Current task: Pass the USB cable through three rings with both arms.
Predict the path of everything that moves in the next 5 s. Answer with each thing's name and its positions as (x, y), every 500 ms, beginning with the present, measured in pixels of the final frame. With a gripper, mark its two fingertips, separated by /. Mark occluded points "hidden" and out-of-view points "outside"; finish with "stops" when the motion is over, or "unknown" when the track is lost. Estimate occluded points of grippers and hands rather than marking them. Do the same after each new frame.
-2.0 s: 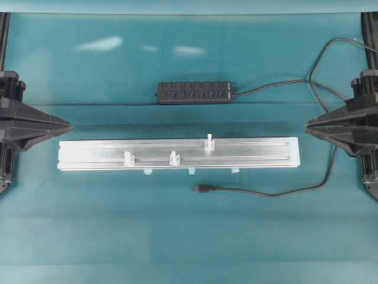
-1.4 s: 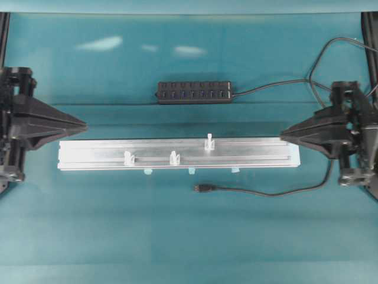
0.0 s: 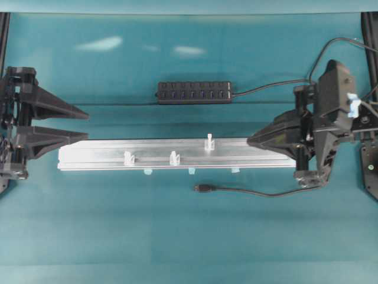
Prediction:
robot's left gripper: (86, 113)/(85, 136) (84, 119)/(82, 142) (79, 118)/(77, 141) (72, 125)/(69, 147) (72, 128)/(70, 150) stops
robot's right gripper: (254, 140)/(254, 140) (245, 155)/(246, 144) (231, 178)/(233, 147) (224, 197)/(225, 167) (226, 200)/(225, 171) (224, 201)/(222, 174) (222, 203)/(221, 175) (221, 203)/(220, 176) (221, 203)/(220, 177) (220, 196)/(220, 186) (219, 193)/(219, 192)

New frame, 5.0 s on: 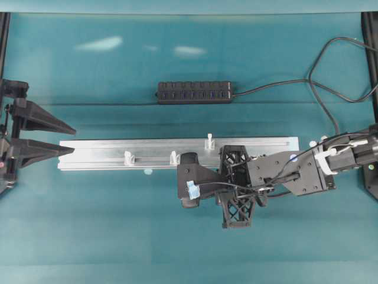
black USB cable: (322, 115) (322, 112) (322, 109) (323, 105) (327, 99) (331, 96) (336, 92) (336, 95) (331, 96) (328, 97) (326, 97)
robot's left gripper: (73, 130)/(71, 151) (73, 130)/(71, 151) (70, 130)/(68, 151) (70, 130)/(68, 151) (70, 130)/(68, 151) (70, 128)/(69, 149) (70, 127)/(69, 148) (71, 126)/(69, 147) (71, 123)/(69, 144) stops
robot's right gripper: (219, 193)/(219, 192) (219, 193)/(219, 192) (220, 184)/(220, 184) (231, 144)/(231, 143) (248, 130)/(248, 129) (262, 121)/(262, 120) (293, 116)/(293, 115) (287, 135)/(287, 134) (265, 142)/(265, 141) (252, 140)/(252, 139) (244, 141)/(244, 140)

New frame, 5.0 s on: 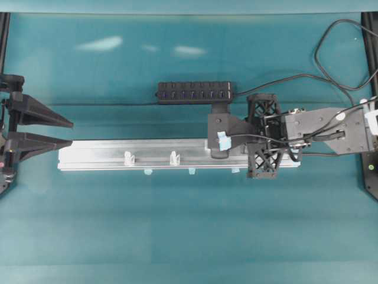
black USB cable: (325, 97) (324, 97) (322, 97) (321, 97) (320, 97) (319, 97) stops
robot's left gripper: (71, 122)/(70, 143) (71, 123)/(70, 143) (71, 123)/(69, 144) (101, 115)/(102, 144) (160, 112)/(162, 148) (189, 121)/(191, 154) (198, 124)/(200, 155) (200, 128)/(202, 156) (198, 134)/(199, 152) (200, 140)/(200, 149) (196, 140)/(197, 148)
robot's right gripper: (242, 141)/(242, 140) (235, 140)/(235, 139) (228, 140)/(228, 139) (222, 140)/(222, 140) (217, 140)/(217, 140) (215, 142)/(215, 142) (215, 142)/(215, 142) (213, 144)/(213, 143) (213, 145)/(213, 144) (214, 146)/(214, 145) (221, 152)/(222, 140)

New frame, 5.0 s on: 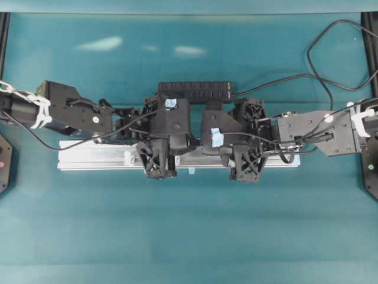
black USB cable: (317, 97) (313, 98) (305, 98) (303, 99) (303, 99) (304, 99) (307, 100) (312, 101) (312, 101) (310, 102) (307, 103)
robot's left gripper: (196, 140)/(197, 148) (186, 137)/(187, 147) (183, 135)/(183, 145) (182, 141)/(182, 151) (182, 140)/(182, 150) (180, 139)/(180, 149) (169, 130)/(169, 158) (148, 120)/(148, 158) (136, 112)/(137, 152) (127, 112)/(127, 152) (127, 111)/(128, 150)
robot's right gripper: (221, 151)/(222, 140) (220, 165)/(222, 130) (202, 160)/(205, 124) (190, 152)/(192, 122) (185, 146)/(185, 142) (186, 145)/(186, 144) (192, 143)/(193, 142) (201, 151)/(201, 149) (198, 154)/(198, 153) (192, 155)/(192, 153) (189, 158)/(189, 157)

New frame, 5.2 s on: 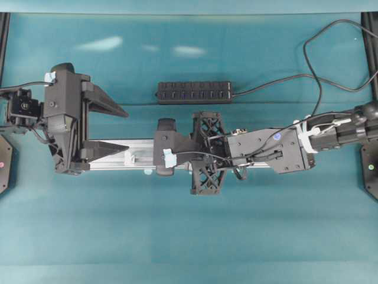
robot's left gripper: (127, 111)/(128, 150) (127, 111)/(128, 151) (136, 128)/(136, 165) (149, 138)/(149, 173) (165, 144)/(165, 176) (168, 147)/(168, 175) (163, 151)/(163, 174) (167, 150)/(167, 172) (167, 153)/(167, 165) (167, 155)/(167, 165) (166, 157)/(166, 166)
robot's right gripper: (186, 158)/(186, 157) (183, 157)/(183, 156) (179, 158)/(179, 157) (177, 159)/(177, 157) (177, 159)/(177, 158) (177, 160)/(177, 158) (176, 160)/(176, 158) (175, 160)/(175, 159) (175, 160)/(175, 159) (175, 161)/(175, 160) (175, 182)/(177, 150)

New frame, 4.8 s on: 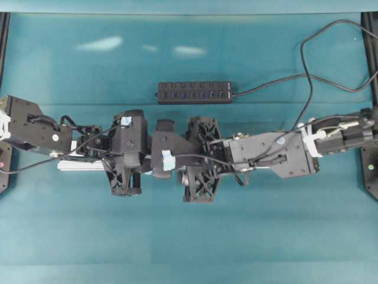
black USB cable: (302, 104) (298, 104) (288, 106) (280, 106) (280, 106) (280, 106) (280, 106) (280, 106) (281, 106) (282, 106) (284, 106)
robot's left gripper: (167, 157)/(167, 166) (162, 157)/(162, 166) (145, 155)/(145, 165) (140, 153)/(140, 163) (140, 153)/(140, 163) (140, 153)/(140, 163) (140, 153)/(140, 163) (142, 150)/(142, 160) (143, 136)/(143, 174) (100, 131)/(100, 170) (73, 130)/(72, 169)
robot's right gripper: (176, 169)/(176, 160) (177, 182)/(180, 145) (176, 180)/(179, 143) (158, 170)/(161, 134) (152, 169)/(154, 143) (152, 159)/(153, 156) (153, 159)/(153, 158) (153, 159)/(153, 157) (155, 160)/(155, 158) (156, 159)/(156, 157) (160, 155)/(160, 154)

